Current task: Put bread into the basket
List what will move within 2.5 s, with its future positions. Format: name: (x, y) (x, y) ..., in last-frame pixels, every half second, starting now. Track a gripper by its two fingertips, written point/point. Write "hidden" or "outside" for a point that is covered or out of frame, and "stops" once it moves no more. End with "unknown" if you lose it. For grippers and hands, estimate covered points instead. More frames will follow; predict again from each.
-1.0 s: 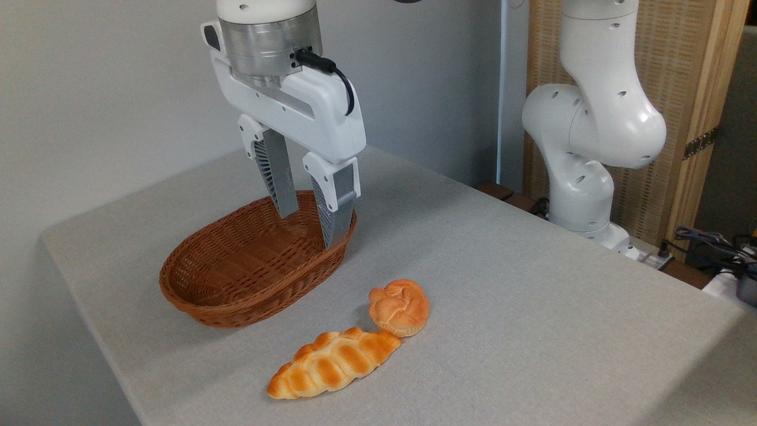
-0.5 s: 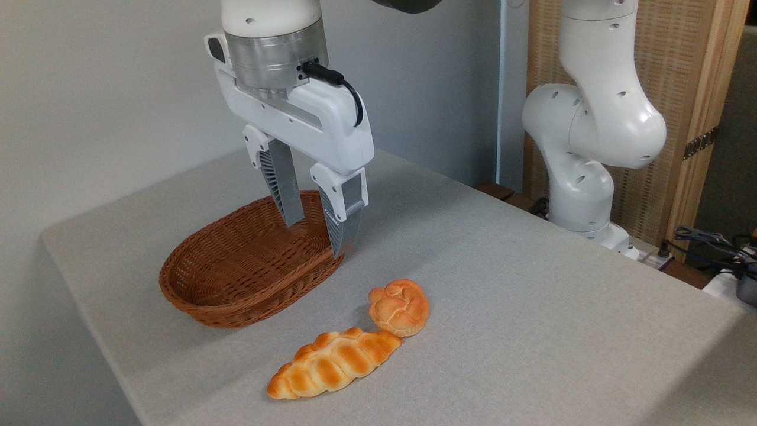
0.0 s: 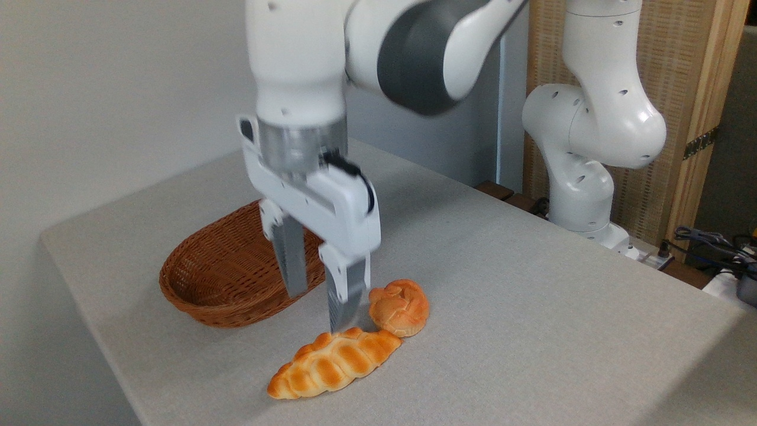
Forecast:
long golden ridged bread roll: (334, 362) (330, 353) (331, 356) (324, 355) (282, 275) (263, 267)
white robot gripper with gray fingers: (293, 297)/(335, 333) (324, 347)/(357, 387) (325, 346)/(354, 381) (321, 342)/(341, 368) (273, 253)/(298, 282) (240, 221)/(266, 244)

